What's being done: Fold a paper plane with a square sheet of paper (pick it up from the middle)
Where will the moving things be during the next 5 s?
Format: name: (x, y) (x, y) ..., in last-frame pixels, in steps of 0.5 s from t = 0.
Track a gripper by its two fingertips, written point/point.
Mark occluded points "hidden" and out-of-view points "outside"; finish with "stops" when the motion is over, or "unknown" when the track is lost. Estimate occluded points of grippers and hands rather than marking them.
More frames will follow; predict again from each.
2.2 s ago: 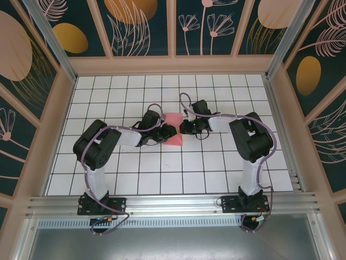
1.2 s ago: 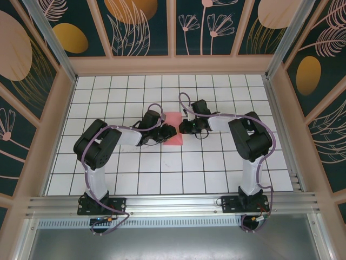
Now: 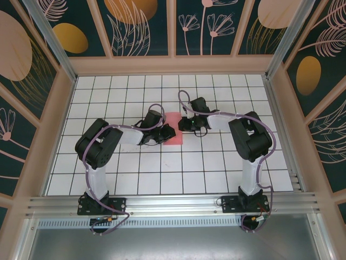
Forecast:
robot's left gripper: (174, 135)/(175, 135) (173, 135)/(174, 135) (173, 135)/(174, 134) (173, 135)/(174, 134) (173, 135)/(174, 134) (173, 135)/(174, 134) (173, 135)/(174, 134) (173, 135)/(174, 134) (173, 133)/(175, 132) (174, 136)/(176, 135) (169, 130)/(171, 129)
robot's right gripper: (179, 128)/(181, 128) (180, 124)/(183, 124) (176, 139)/(178, 139) (180, 140)/(181, 140) stops

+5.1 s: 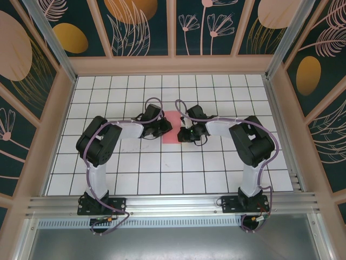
pink sheet of paper: (171, 127) (169, 129) stops
robot's left gripper: (169, 129)/(170, 128) (159, 122)/(161, 121) (154, 122)/(156, 121) (166, 136)/(167, 135) (167, 137)/(169, 136) (166, 136)/(168, 135) (155, 126)/(157, 125) (151, 124)/(156, 121) (162, 131)/(165, 129) (163, 135)/(166, 133) (163, 135)/(166, 133)
robot's right gripper: (179, 140)/(181, 140) (179, 140)/(180, 140) (174, 143)/(175, 143) (172, 145)/(173, 145) (171, 146)/(172, 146) (172, 146)/(173, 146) (172, 146)/(173, 146) (168, 128)/(170, 128) (171, 129)/(173, 129) (173, 131)/(176, 131) (173, 130)/(176, 130)

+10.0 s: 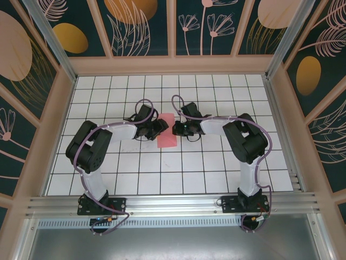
pink sheet of paper: (167, 131) (167, 130) (166, 130) (150, 122) (141, 118) (142, 121) (147, 123) (151, 126) (151, 128) stops
robot's left gripper: (159, 133)/(166, 128) (162, 130)/(167, 126) (164, 128)/(164, 128) (151, 117)/(151, 117) (128, 115)/(128, 115) (145, 123)/(145, 123) (153, 128)/(157, 129) (160, 116)/(173, 114) (144, 124)/(151, 120) (146, 132)/(152, 129) (146, 134)/(152, 129)
robot's right gripper: (174, 132)/(175, 132) (174, 132)/(174, 132) (174, 132)/(175, 132) (189, 115)/(198, 117) (208, 118)/(218, 122) (212, 119)/(221, 124) (213, 119)/(222, 124) (198, 123)/(207, 128) (169, 130)/(178, 133) (168, 129)/(177, 133) (162, 136)/(170, 139)

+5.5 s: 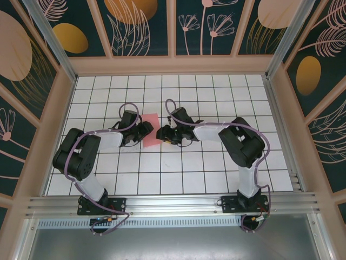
pink sheet of paper: (151, 130) (150, 130) (160, 134) (167, 137) (167, 137) (166, 136) stops
robot's left gripper: (146, 134)/(151, 129) (147, 134)/(152, 129) (162, 133)/(167, 130) (162, 134)/(166, 132) (161, 135)/(165, 133) (161, 135)/(165, 133) (158, 131)/(162, 129) (158, 133)/(161, 132) stops
robot's right gripper: (157, 138)/(163, 140) (159, 140)/(160, 141) (172, 144)/(172, 144) (177, 148)/(178, 149) (175, 146)/(176, 146) (169, 140)/(169, 141) (167, 140)/(168, 140) (165, 140)/(165, 141) stops

